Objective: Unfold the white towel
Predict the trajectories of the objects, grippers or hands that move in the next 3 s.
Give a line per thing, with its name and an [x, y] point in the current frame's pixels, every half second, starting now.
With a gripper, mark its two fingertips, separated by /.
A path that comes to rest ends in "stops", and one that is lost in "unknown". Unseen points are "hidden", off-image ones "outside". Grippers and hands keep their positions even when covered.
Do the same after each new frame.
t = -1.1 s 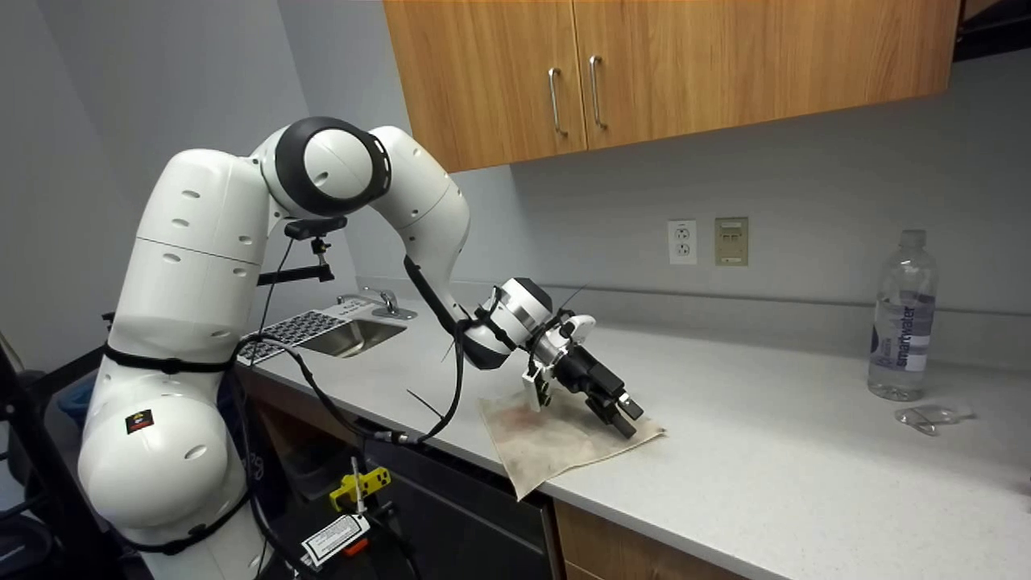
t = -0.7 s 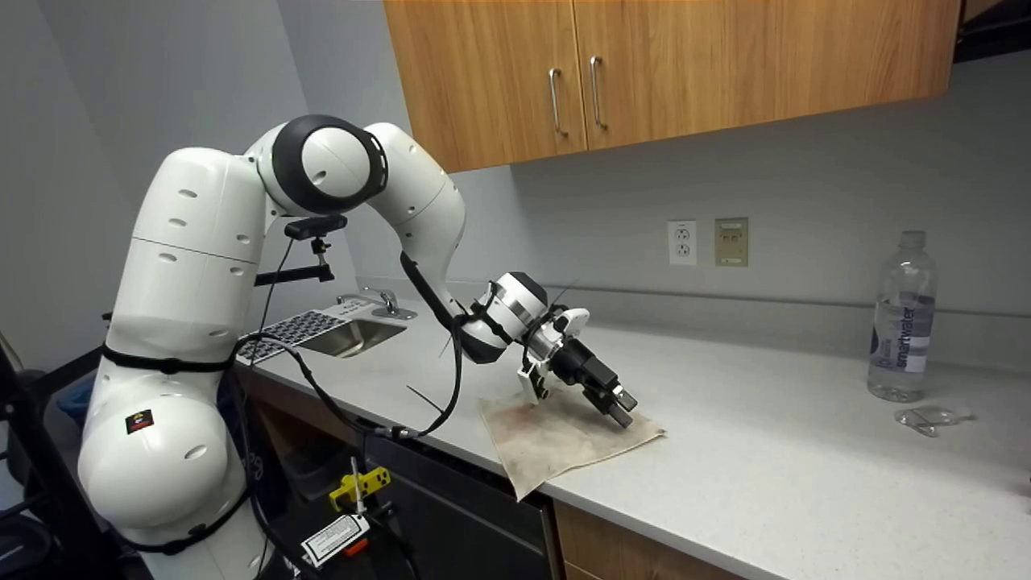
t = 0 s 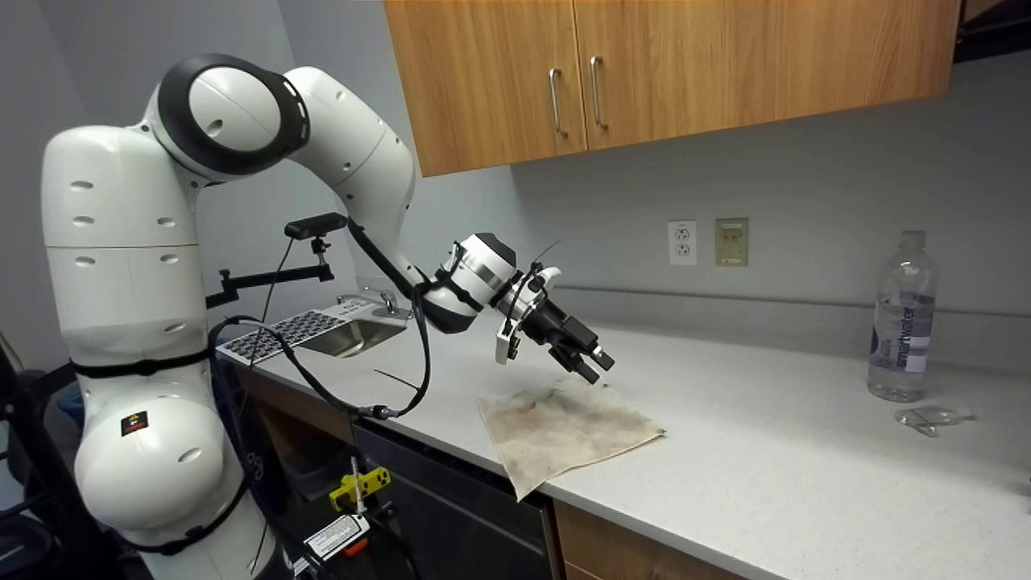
gripper: [611, 366]/[598, 379] [588, 347]/[565, 352] [566, 351]/[540, 351] [539, 349]/[514, 345] stops

